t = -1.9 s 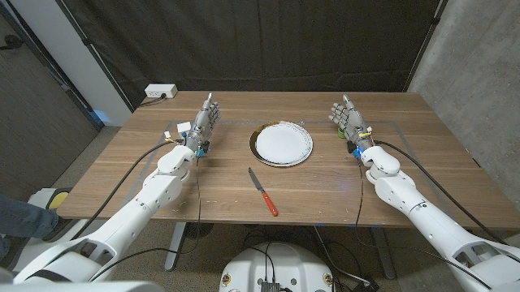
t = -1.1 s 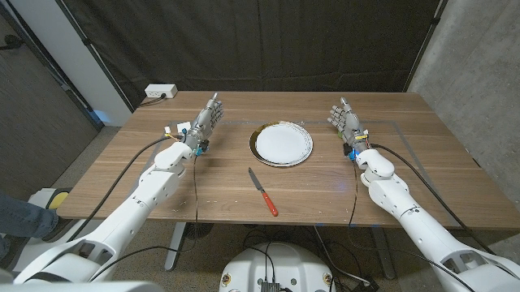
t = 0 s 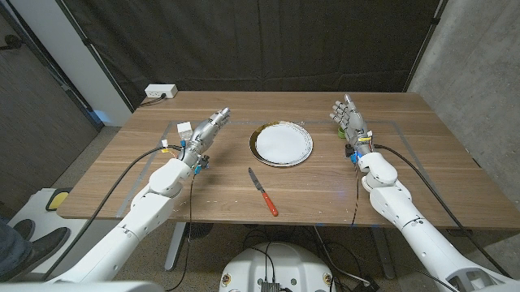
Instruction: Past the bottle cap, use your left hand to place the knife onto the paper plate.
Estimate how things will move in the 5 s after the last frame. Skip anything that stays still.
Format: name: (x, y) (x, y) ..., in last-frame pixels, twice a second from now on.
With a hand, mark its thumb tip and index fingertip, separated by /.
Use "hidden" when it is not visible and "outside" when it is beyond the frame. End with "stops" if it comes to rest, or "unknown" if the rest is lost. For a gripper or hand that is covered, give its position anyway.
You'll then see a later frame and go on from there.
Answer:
left hand: (227, 109)/(228, 110) (237, 117)/(235, 112) (244, 132)/(241, 118) (252, 147)/(247, 126) (253, 160)/(254, 137) (250, 170)/(259, 149) (247, 173)/(263, 158) (249, 178)/(265, 164) (250, 184)/(268, 170) (252, 189)/(270, 177) (254, 194)/(272, 185)
right hand: (346, 95)/(336, 102) (350, 95)/(339, 101) (348, 96)/(337, 101) (348, 97)/(336, 103) (347, 98)/(335, 104) (345, 99)/(334, 105) (346, 97)/(335, 103) (350, 98)/(337, 103) (353, 98)/(340, 103) (356, 98)/(342, 103) (359, 99)/(345, 103)

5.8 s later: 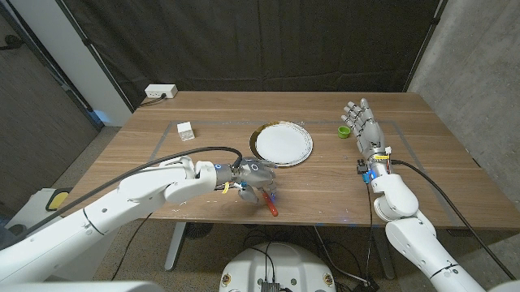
red-handled knife: (263, 191) (263, 191) (263, 191) (263, 192) (262, 192) (261, 192) (262, 191) (262, 191) (257, 188) (250, 184) (249, 173)
left hand: (258, 202)/(274, 197) (260, 202)/(274, 198) (261, 203)/(273, 198) (262, 202)/(270, 198) (263, 200)/(269, 196) (265, 197)/(270, 193) (266, 195)/(271, 192) (266, 195)/(271, 192) (262, 192)/(267, 189) (255, 188)/(260, 185) (254, 178)/(258, 174)

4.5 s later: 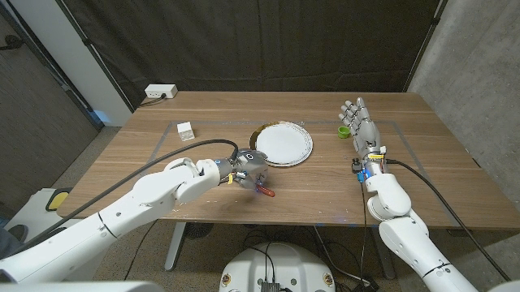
red-handled knife: (250, 184) (249, 173) (247, 162) (249, 151) (255, 142) (263, 136) (269, 134) (274, 136) (279, 138) (280, 141) (281, 143)
left hand: (255, 188)/(260, 185) (254, 178)/(258, 174) (252, 167)/(256, 163) (254, 155)/(258, 152) (259, 146)/(263, 142) (267, 139)/(271, 136) (273, 138)/(277, 134) (278, 140)/(282, 137) (283, 142)/(286, 139) (283, 145)/(287, 142) (282, 147)/(287, 144)

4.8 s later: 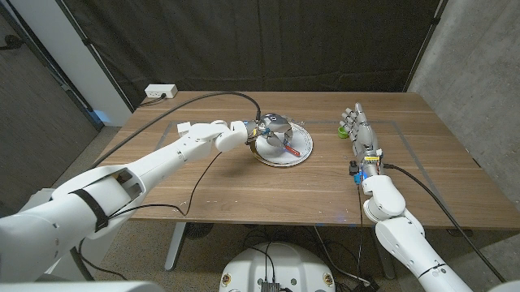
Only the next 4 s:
left hand: (283, 147)/(287, 144) (282, 148)/(288, 144) (280, 148)/(290, 144) (277, 148)/(290, 141) (276, 148)/(290, 138) (280, 140)/(289, 129) (274, 120)/(279, 111) (268, 101)/(270, 92) (263, 86)/(262, 78)

